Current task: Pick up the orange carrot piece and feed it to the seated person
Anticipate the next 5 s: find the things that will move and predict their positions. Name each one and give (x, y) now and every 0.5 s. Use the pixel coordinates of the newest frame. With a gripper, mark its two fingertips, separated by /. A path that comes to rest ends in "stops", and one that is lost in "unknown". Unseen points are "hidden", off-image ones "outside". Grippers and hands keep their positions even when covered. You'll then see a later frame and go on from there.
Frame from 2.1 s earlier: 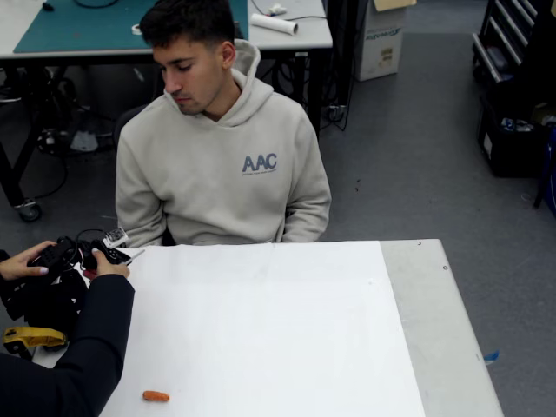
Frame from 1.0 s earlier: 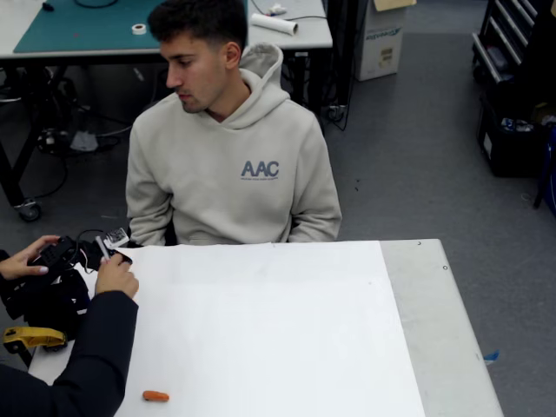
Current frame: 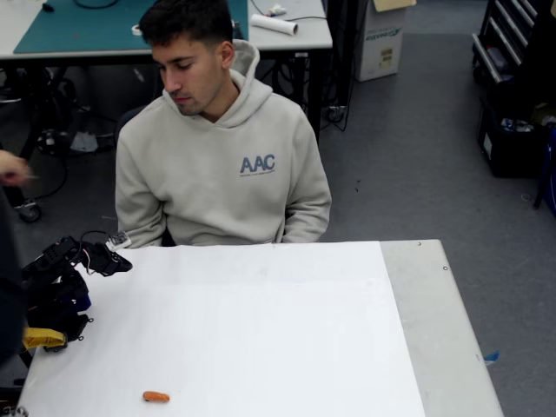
gripper: (133, 268)/(133, 268) (133, 268)/(133, 268) (133, 268)/(133, 268) (132, 267)/(132, 267) (133, 267)/(133, 267) (133, 240)/(133, 240) (148, 239)/(148, 239) (164, 253)/(164, 253) (175, 252)/(175, 252) (189, 266)/(189, 266) (186, 294)/(186, 295)

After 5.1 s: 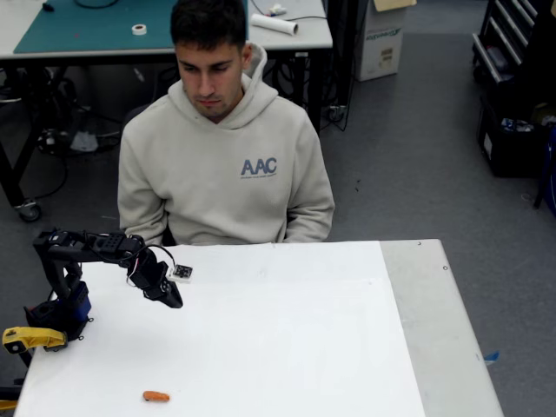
orange carrot piece: (156, 396) (156, 396) (156, 396) (156, 396) (156, 396) (156, 396) (156, 396) (156, 395) (161, 391) (173, 382) (213, 316)
gripper: (183, 305)/(183, 305) (170, 343)/(170, 343) (161, 373)/(161, 373) (156, 388)/(156, 388) (156, 390)/(152, 401) (156, 392)/(149, 409) (159, 388)/(153, 406) (156, 390)/(151, 405) (155, 390)/(154, 395) (170, 386)/(169, 391) (220, 322)/(223, 322)

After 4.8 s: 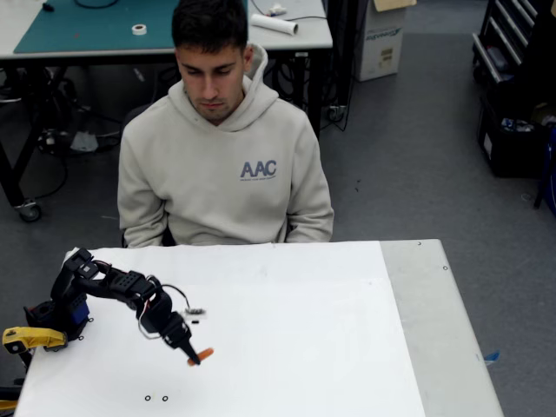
orange carrot piece: (201, 356) (232, 257) (228, 194) (222, 175) (219, 153) (212, 137) (205, 126) (204, 126) (203, 125) (205, 122) (207, 120)
gripper: (199, 359)/(200, 362) (235, 266)/(238, 263) (233, 197)/(234, 193) (226, 176)/(226, 172) (223, 152)/(223, 148) (215, 130)/(213, 127) (212, 127)/(211, 124) (207, 124)/(206, 121) (212, 127)/(210, 123) (237, 156)/(232, 148) (235, 156)/(235, 156)

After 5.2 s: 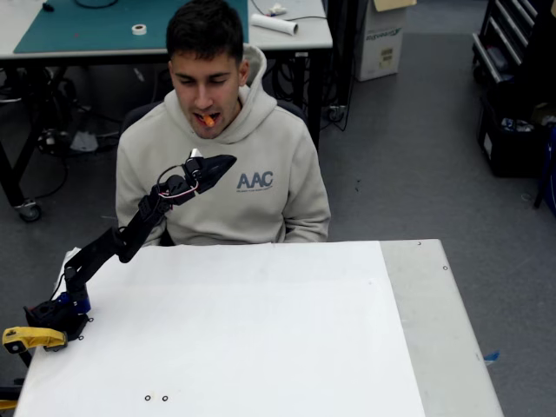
gripper: (235, 156)/(235, 156) (242, 165)/(242, 165) (222, 174)/(222, 174) (189, 200)/(189, 200) (154, 208)/(154, 208) (148, 236)/(148, 236) (137, 263)/(137, 263) (134, 266)/(134, 266) stops

